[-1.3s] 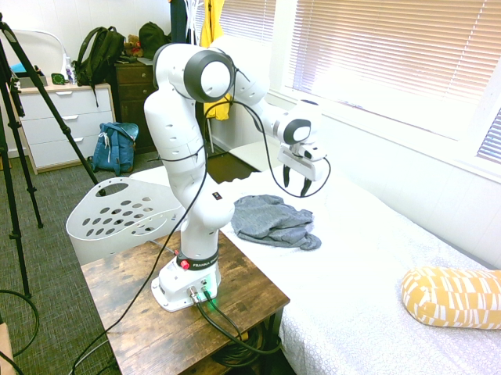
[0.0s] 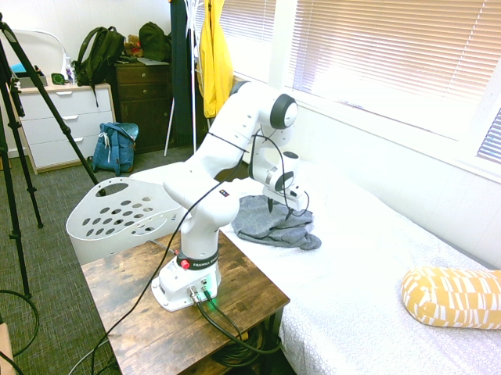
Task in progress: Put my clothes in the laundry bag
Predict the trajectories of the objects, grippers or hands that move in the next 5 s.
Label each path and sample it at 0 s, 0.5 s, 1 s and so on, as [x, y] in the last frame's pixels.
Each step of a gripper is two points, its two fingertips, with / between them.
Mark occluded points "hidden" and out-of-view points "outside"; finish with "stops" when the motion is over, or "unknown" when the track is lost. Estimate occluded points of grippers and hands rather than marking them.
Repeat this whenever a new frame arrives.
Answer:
grey garment: [274, 222] [274, 223] [273, 223] [273, 224] [273, 224] [270, 220] [256, 199] [242, 179] [201, 158] [146, 143] hidden
gripper: [286, 218]/[272, 211] [284, 236]/[271, 227] [273, 232]/[260, 223] [270, 234]/[257, 226] [267, 233]/[261, 230] [266, 232]/[264, 230] [273, 211]/[271, 210] [260, 169]/[257, 168] [211, 114]/[208, 113] [134, 116]/[131, 116] [129, 156]/[125, 156]

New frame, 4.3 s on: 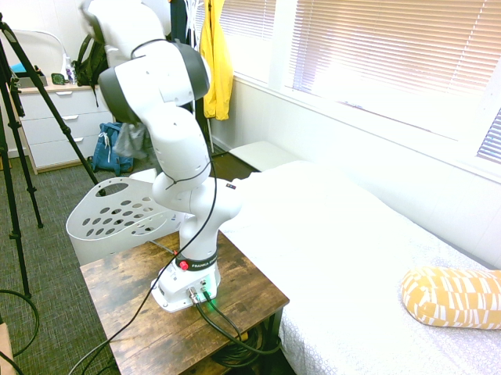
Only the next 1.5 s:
gripper: [149, 100]/[145, 100] [134, 148]/[130, 148] [137, 154]/[132, 153] [191, 150]/[179, 148]

